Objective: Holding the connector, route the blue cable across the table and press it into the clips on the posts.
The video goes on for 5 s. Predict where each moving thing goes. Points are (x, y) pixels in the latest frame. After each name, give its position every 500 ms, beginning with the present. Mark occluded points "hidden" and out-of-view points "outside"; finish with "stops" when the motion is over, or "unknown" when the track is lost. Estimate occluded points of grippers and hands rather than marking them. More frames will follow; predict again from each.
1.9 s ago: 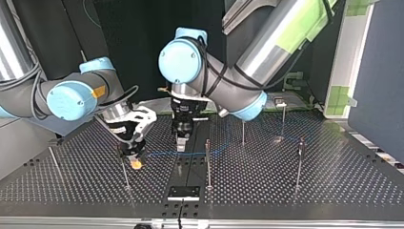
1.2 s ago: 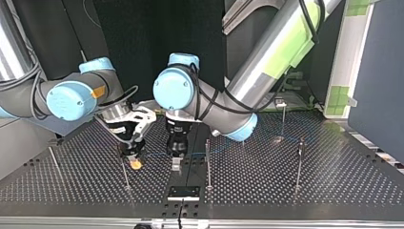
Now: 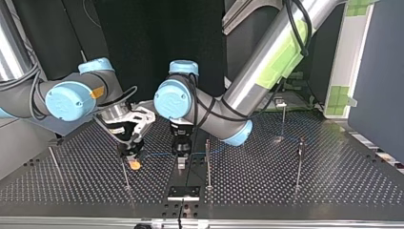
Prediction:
blue cable with connector: (239, 130) (239, 130) (238, 128) (240, 125) (242, 123) (243, 121) stops
robot's left gripper: (182, 162) (179, 160) (178, 153) (183, 149) (189, 141) (190, 129) (189, 113) (191, 103) (192, 90) (188, 101) (186, 112)
robot's right gripper: (140, 159) (139, 159) (140, 159) (146, 150) (152, 140) (154, 124) (156, 111) (151, 108) (154, 107) (152, 108) (148, 111)

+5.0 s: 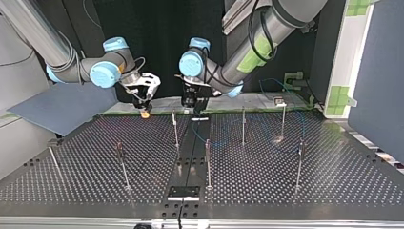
robot's left gripper: (186, 112) (190, 118) (191, 128) (192, 135) (190, 128) (185, 116) (171, 105) (154, 95) (156, 98) (151, 107) (155, 107)
robot's right gripper: (148, 111) (146, 112) (141, 118) (138, 128) (135, 129) (133, 127) (127, 126) (122, 124) stops

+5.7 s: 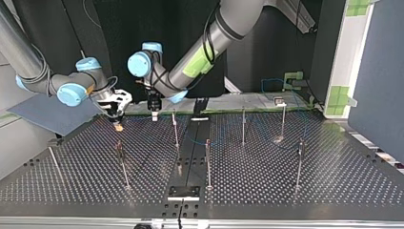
blue cable with connector: (237, 120) (237, 120) (237, 120) (236, 121) (233, 122) (230, 123) (223, 125) (218, 127) (215, 129) (213, 130) (211, 131)
robot's left gripper: (155, 117) (162, 116) (158, 123) (155, 123) (151, 125) (150, 123) (147, 126) (139, 142) (144, 148) (150, 150) (148, 166)
robot's right gripper: (122, 124) (123, 124) (123, 124) (123, 125) (117, 132) (107, 139) (94, 146) (91, 147) (90, 150) (89, 151) (86, 154)

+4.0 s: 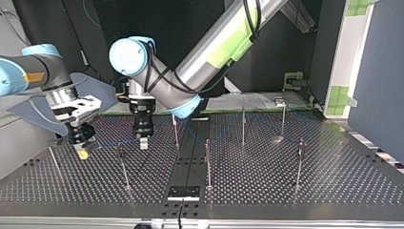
robot's left gripper: (144, 148) (150, 150) (148, 166) (147, 164) (148, 160) (151, 151) (137, 142) (123, 129) (145, 141) (172, 158) (200, 151)
robot's right gripper: (90, 150) (89, 151) (86, 154) (79, 156) (78, 156) (79, 156) (79, 156) (79, 156) (82, 155) stops

